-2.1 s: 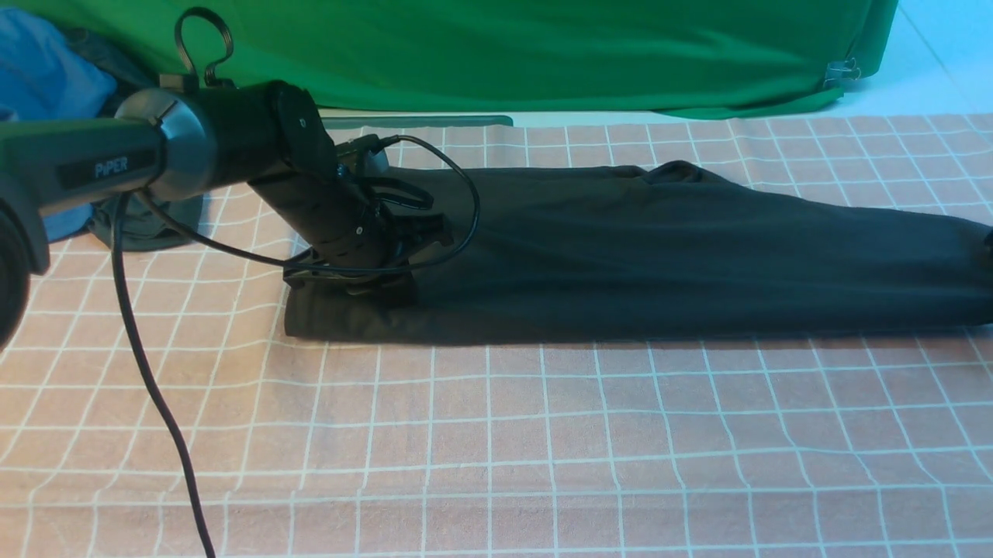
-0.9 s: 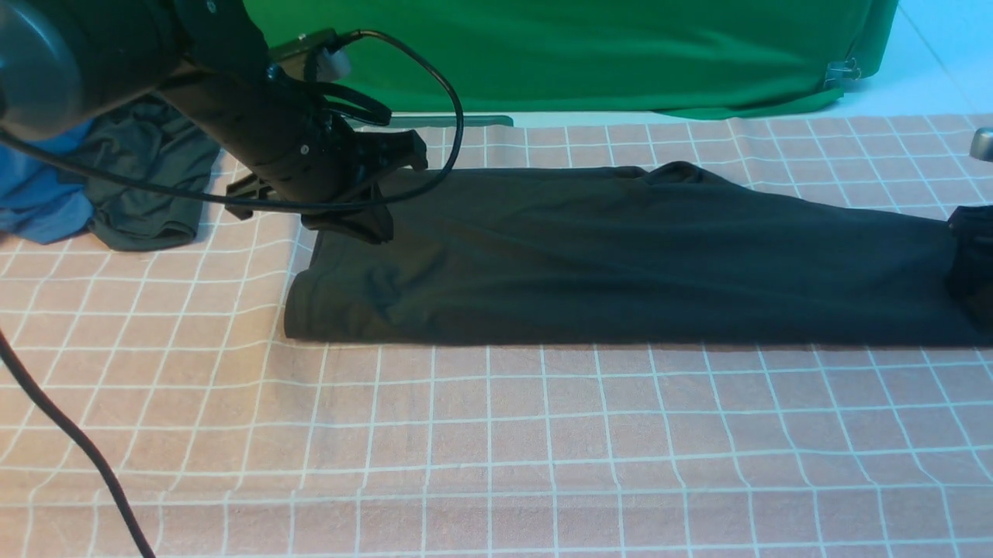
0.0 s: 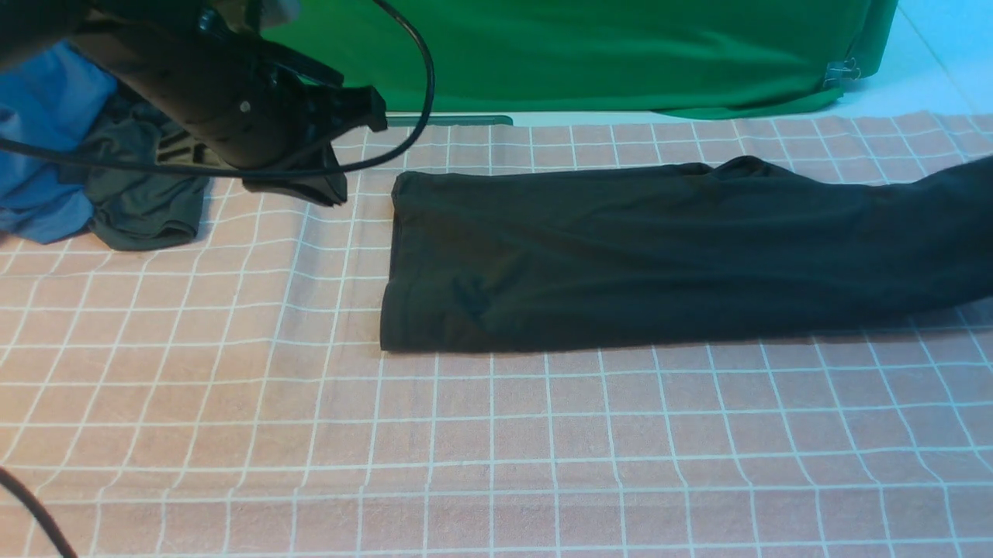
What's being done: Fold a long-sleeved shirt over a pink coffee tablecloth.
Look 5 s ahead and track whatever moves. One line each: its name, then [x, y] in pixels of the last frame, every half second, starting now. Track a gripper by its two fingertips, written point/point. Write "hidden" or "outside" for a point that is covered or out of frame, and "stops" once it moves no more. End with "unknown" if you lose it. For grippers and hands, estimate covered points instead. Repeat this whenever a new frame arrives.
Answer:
black long-sleeved shirt: [683, 257] [647, 244] [586, 246] [559, 252] [553, 254] [548, 256] [548, 256] [549, 258] [555, 263] stops
robot's left gripper: [334, 188]/[335, 188] [323, 177]/[325, 177] [296, 161]/[298, 161] [230, 134]/[232, 134] [230, 135]/[232, 135] [284, 125]/[286, 124] [436, 218]/[437, 217] [408, 271]/[409, 270] [381, 307]/[382, 307] [313, 116]/[314, 115] [140, 191]/[142, 190]
robot's right gripper: outside [868, 37]/[880, 38] [566, 57]/[577, 58] [440, 148]/[451, 147] [397, 181]/[424, 181] [480, 153]/[495, 150] [616, 179]/[619, 178] [670, 280]/[674, 279] [697, 298]/[701, 297] [882, 56]/[887, 54] outside

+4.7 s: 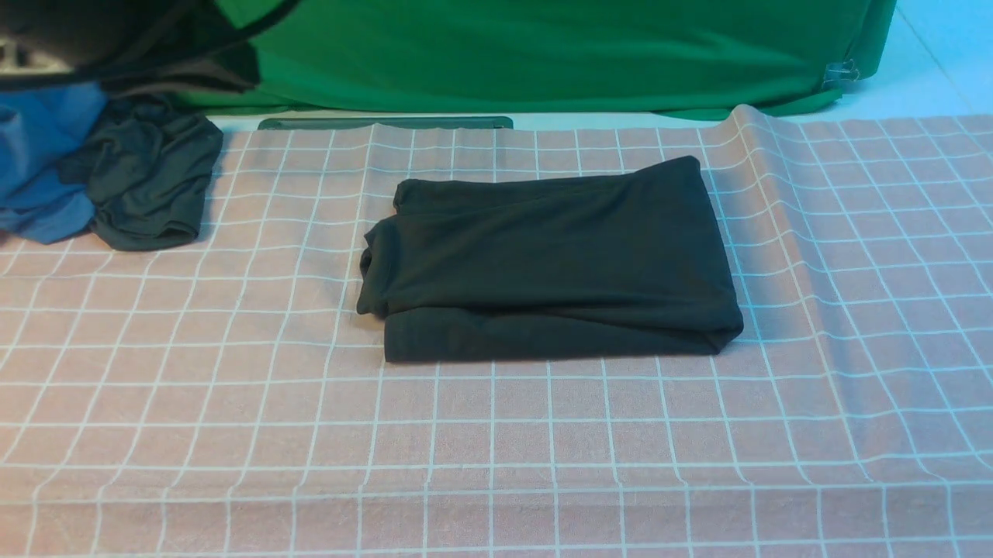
robot's left gripper: [227, 59]/[230, 58] [120, 327]/[123, 326] [65, 404]/[66, 404] [57, 376]/[59, 376] [55, 376]/[57, 375] [55, 376]/[57, 375] [55, 380]/[57, 380] [76, 443]/[79, 443] [56, 466]/[59, 466] [60, 480]/[62, 479] [60, 480]/[62, 479]

